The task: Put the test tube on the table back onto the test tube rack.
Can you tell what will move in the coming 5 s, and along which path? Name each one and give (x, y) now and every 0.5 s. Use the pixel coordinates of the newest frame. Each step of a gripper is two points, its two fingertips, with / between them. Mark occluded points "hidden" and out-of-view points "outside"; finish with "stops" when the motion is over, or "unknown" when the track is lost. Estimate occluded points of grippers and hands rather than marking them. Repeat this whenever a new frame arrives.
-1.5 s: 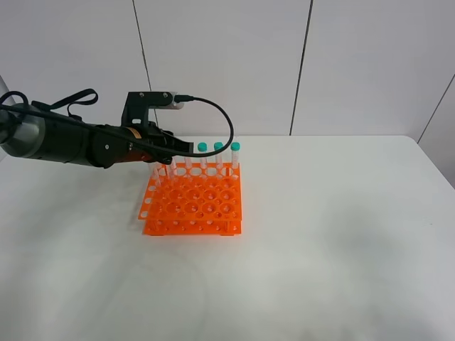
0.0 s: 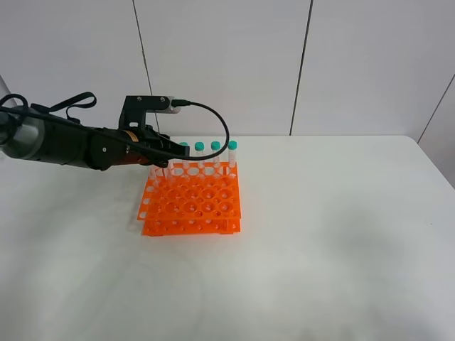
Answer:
black robot gripper: (164, 164)/(167, 159) (165, 166)/(168, 161) (166, 167)/(169, 162) (167, 169)/(170, 163) (168, 170)/(170, 165) (168, 172)/(171, 164) (165, 166)/(170, 158) (154, 139)/(162, 133) (109, 120)/(119, 116) (82, 122)/(94, 118) (62, 139)/(82, 136)

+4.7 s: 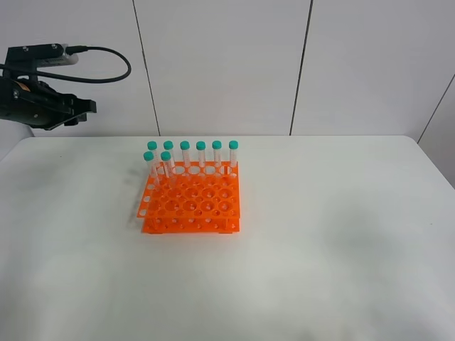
black robot gripper: (71, 124)/(85, 119) (55, 150)/(79, 148) (41, 170)/(65, 170) (16, 156)/(41, 155) outside outside outside outside outside outside outside

